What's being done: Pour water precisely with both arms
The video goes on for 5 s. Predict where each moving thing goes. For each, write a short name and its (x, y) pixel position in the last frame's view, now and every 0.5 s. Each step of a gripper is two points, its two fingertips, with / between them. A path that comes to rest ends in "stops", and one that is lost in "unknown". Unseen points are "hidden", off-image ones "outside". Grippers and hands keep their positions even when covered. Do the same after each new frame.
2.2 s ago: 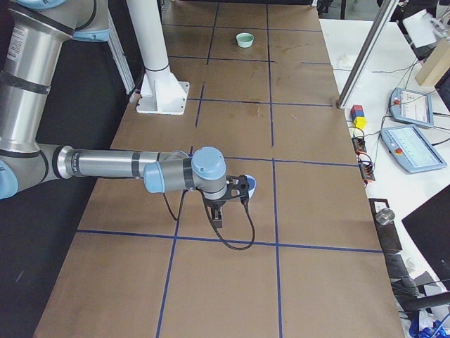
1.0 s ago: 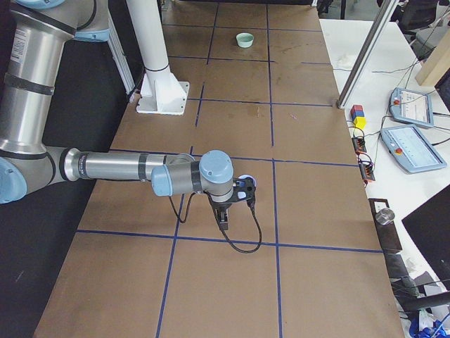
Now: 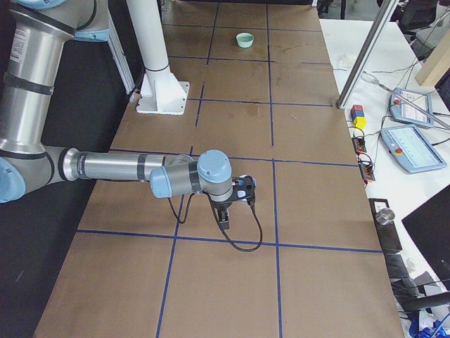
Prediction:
light green bowl: (245, 40) (245, 40) (245, 40) (245, 40) (244, 40) (244, 41) (244, 41) (246, 47) (247, 56) (246, 72) (246, 85)
robot's left gripper: outside (246, 6)/(246, 11) (248, 23)/(249, 28) (248, 27)/(249, 33) (245, 32)/(246, 37) (244, 36)/(244, 38) (244, 38)/(244, 38) (248, 41)/(248, 41) (246, 55)/(246, 55) (245, 69)/(245, 69) (244, 82)/(244, 82)

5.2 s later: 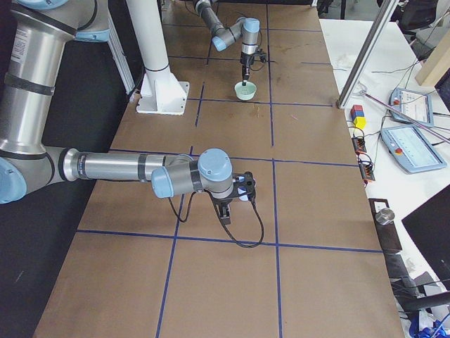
robot's left gripper: (244, 86)/(244, 86) (245, 91)/(245, 91) (244, 92)/(244, 93) (244, 90)/(244, 93) (243, 79)/(244, 82) (243, 74)/(244, 77) (240, 64)/(242, 68) (240, 61)/(242, 65) (242, 59)/(244, 64) stops
robot's right gripper: (224, 196)/(227, 219) (224, 195)/(227, 219) (224, 195)/(227, 219) (224, 194)/(227, 218) (228, 183)/(231, 206) (224, 172)/(228, 193) (224, 170)/(227, 190) (224, 172)/(227, 191) (227, 176)/(228, 193) (231, 176)/(231, 193) (235, 177)/(235, 194)

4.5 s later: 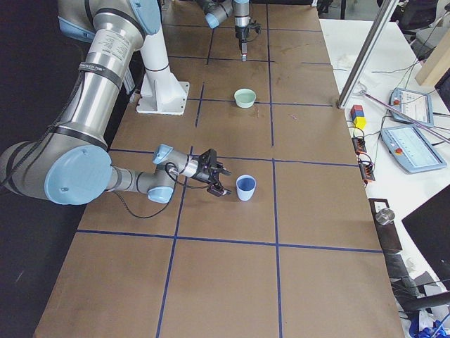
blue cup: (245, 187) (245, 187) (245, 187) (245, 187) (245, 187) (245, 187) (246, 187) (246, 187) (246, 187) (246, 187) (248, 179)
robot's right gripper: (231, 176)/(232, 193) (235, 178)/(235, 195) (236, 182)/(236, 199) (236, 183)/(237, 199) (237, 181)/(238, 197) (240, 180)/(241, 197) (244, 181)/(245, 197) (245, 183)/(246, 200) (246, 184)/(247, 201) (248, 184)/(248, 200) (250, 185)/(251, 200)

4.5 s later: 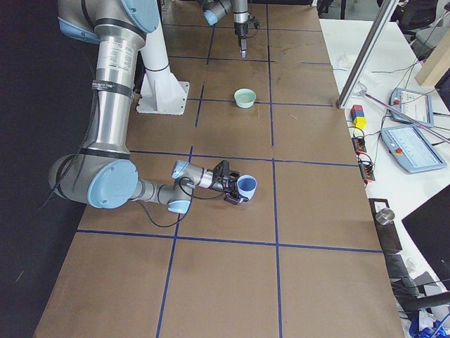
blue cup: (246, 187) (248, 178) (251, 169) (253, 159) (251, 136) (249, 112) (247, 101) (246, 98) (245, 94) stops
robot's right gripper: (248, 184)/(249, 200) (250, 185)/(251, 200) (254, 178)/(256, 191) (257, 158)/(259, 170) (258, 132)/(261, 141) (253, 108)/(256, 115) (246, 97)/(250, 101) (245, 98)/(249, 97) (245, 100)/(250, 97) (247, 100)/(252, 95) (249, 100)/(254, 93)

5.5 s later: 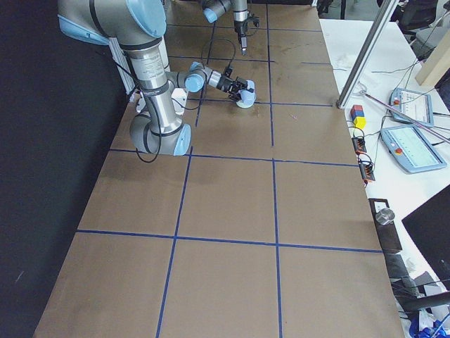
blue cup: (247, 92) (247, 92) (248, 93) (248, 91) (248, 92) (247, 98) (246, 103) (246, 121) (247, 147) (248, 173) (248, 179)
robot's right gripper: (249, 102)/(254, 92) (250, 103)/(255, 92) (250, 103)/(255, 91) (250, 102)/(256, 90) (251, 98)/(257, 87) (251, 100)/(257, 94) (248, 105)/(252, 105) (246, 117)/(248, 125) (250, 140)/(250, 151) (252, 172)/(252, 186) (253, 181)/(252, 194)

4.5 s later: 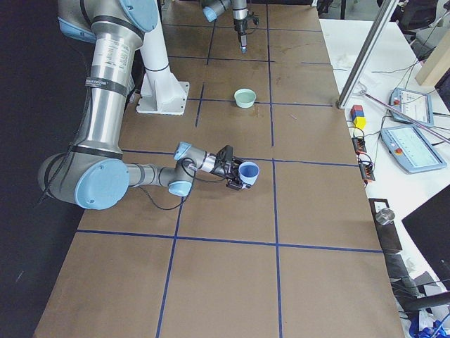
blue cup: (248, 175) (249, 179) (249, 183) stops
robot's left gripper: (242, 50)/(244, 54) (242, 49)/(244, 54) (242, 48)/(244, 53) (242, 48)/(244, 53) (242, 48)/(244, 53) (242, 48)/(244, 53) (241, 51)/(243, 56) (241, 61)/(243, 67) (242, 75)/(243, 82) (239, 85)/(240, 92) (239, 88)/(240, 94)
robot's right gripper: (252, 173)/(252, 187) (253, 181)/(252, 195) (254, 183)/(252, 197) (253, 182)/(252, 197) (252, 179)/(251, 196) (251, 172)/(250, 189) (255, 171)/(255, 188) (260, 178)/(262, 197) (252, 187)/(257, 209) (239, 181)/(247, 202) (236, 180)/(246, 202)

